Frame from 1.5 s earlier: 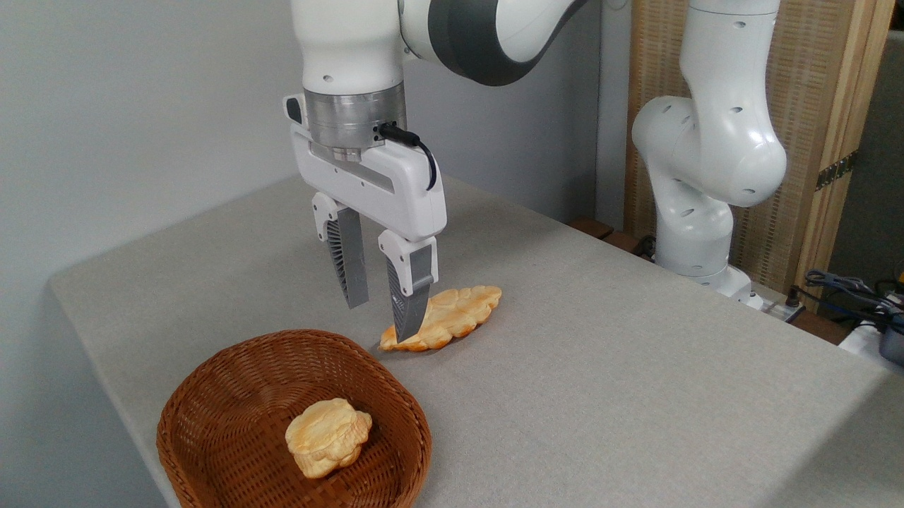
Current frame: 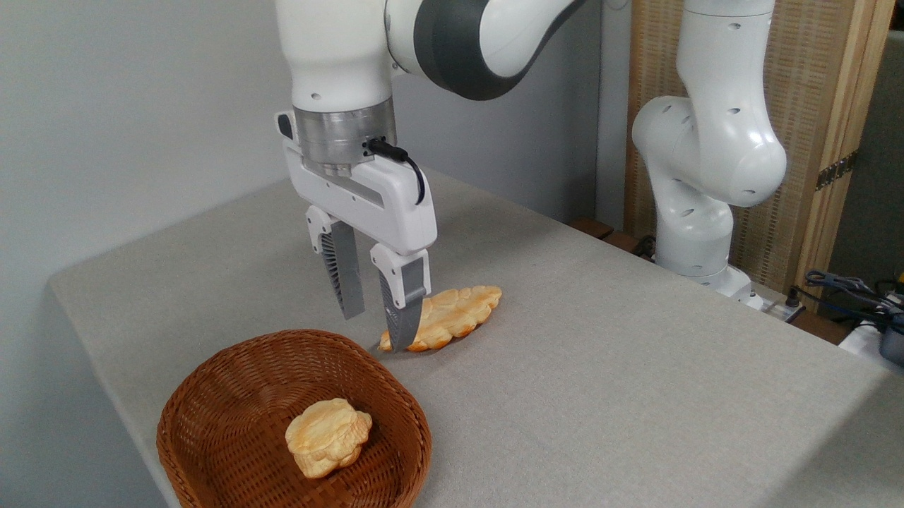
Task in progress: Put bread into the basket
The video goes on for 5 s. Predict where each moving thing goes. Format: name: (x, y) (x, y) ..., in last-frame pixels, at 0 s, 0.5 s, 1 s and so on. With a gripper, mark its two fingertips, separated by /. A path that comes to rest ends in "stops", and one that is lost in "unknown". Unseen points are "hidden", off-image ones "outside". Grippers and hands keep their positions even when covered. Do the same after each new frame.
long golden pastry: (441, 319) (441, 319) (441, 319) (441, 319) (441, 319) (441, 319) (441, 319) (441, 319) (440, 318) (442, 319) (404, 292)
white gripper with grey fingers: (355, 315)/(403, 349) (347, 319)/(395, 353) (344, 320)/(392, 355) (342, 319)/(390, 354) (344, 317)/(390, 352) (363, 312)/(404, 344) (404, 297)/(436, 328) (424, 301)/(455, 332) (428, 306)/(459, 337) (434, 313)/(451, 329) (398, 285)/(413, 298)

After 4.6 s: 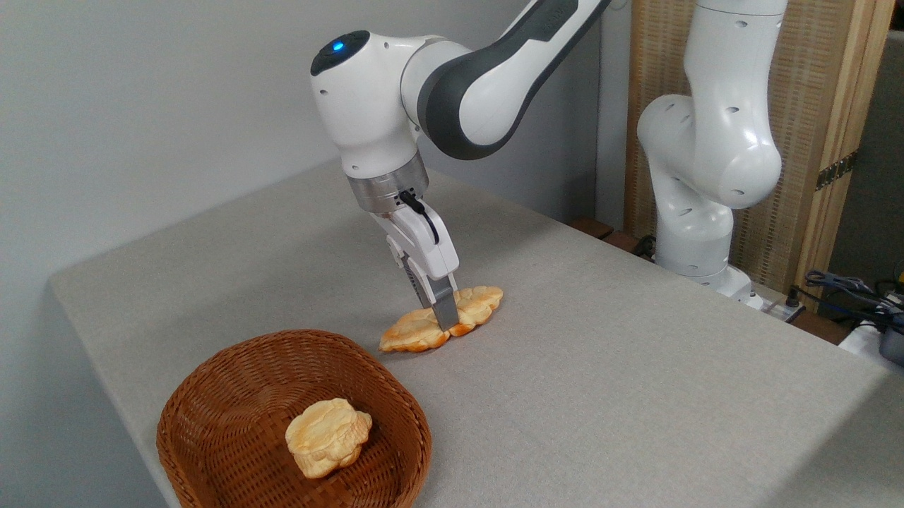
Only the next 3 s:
long golden pastry: (442, 319) (394, 285) (346, 308) (298, 330) (250, 353) (257, 419) (257, 419)
white gripper with grey fingers: (435, 315)/(449, 327) (388, 278)/(404, 291) (341, 299)/(360, 317) (293, 319)/(315, 342) (246, 340)/(271, 368) (243, 330)/(275, 374) (332, 296)/(373, 332)

